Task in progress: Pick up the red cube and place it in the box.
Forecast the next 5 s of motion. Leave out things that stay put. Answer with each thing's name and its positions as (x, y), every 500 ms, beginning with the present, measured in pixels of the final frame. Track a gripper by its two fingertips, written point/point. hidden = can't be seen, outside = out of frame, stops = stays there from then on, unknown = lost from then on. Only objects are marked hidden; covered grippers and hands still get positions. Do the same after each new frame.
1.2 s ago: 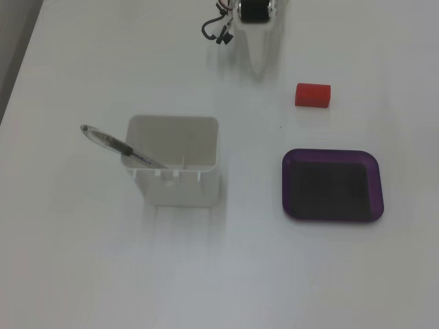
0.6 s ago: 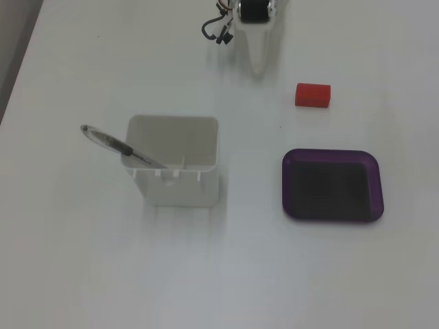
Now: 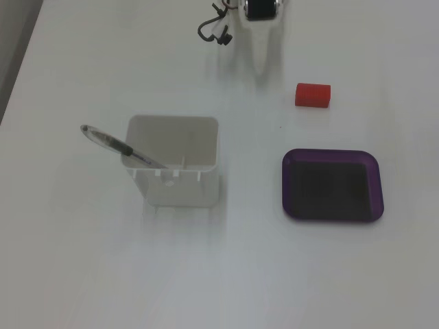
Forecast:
red block: (313, 95) (313, 95) (313, 95) (313, 95) (313, 95) (313, 94) (313, 90) (313, 87) (329, 78) (335, 101) (337, 132)
gripper: (258, 64)/(258, 65) (277, 61)/(276, 71) (297, 65)/(295, 84) (305, 69)/(304, 88) (306, 78)/(306, 97) (311, 75)/(311, 95) (319, 79)/(321, 97) (316, 80)/(316, 85) (338, 77)/(339, 81) (366, 107)/(369, 109) (359, 153)/(360, 157)

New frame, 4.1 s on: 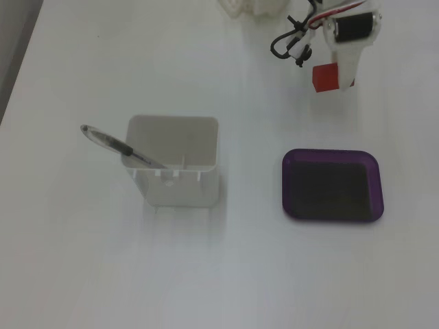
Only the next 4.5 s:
red block: (333, 76) (335, 107) (337, 139) (338, 165) (332, 170) stops
gripper: (342, 77)/(344, 80) (366, 118)/(369, 121) (349, 158)/(350, 162) (343, 161)/(343, 166) (340, 157)/(341, 164) (337, 148)/(340, 162) (347, 95)/(352, 109) (286, 47)/(287, 59) (264, 60)/(263, 68) (262, 71)/(261, 77)

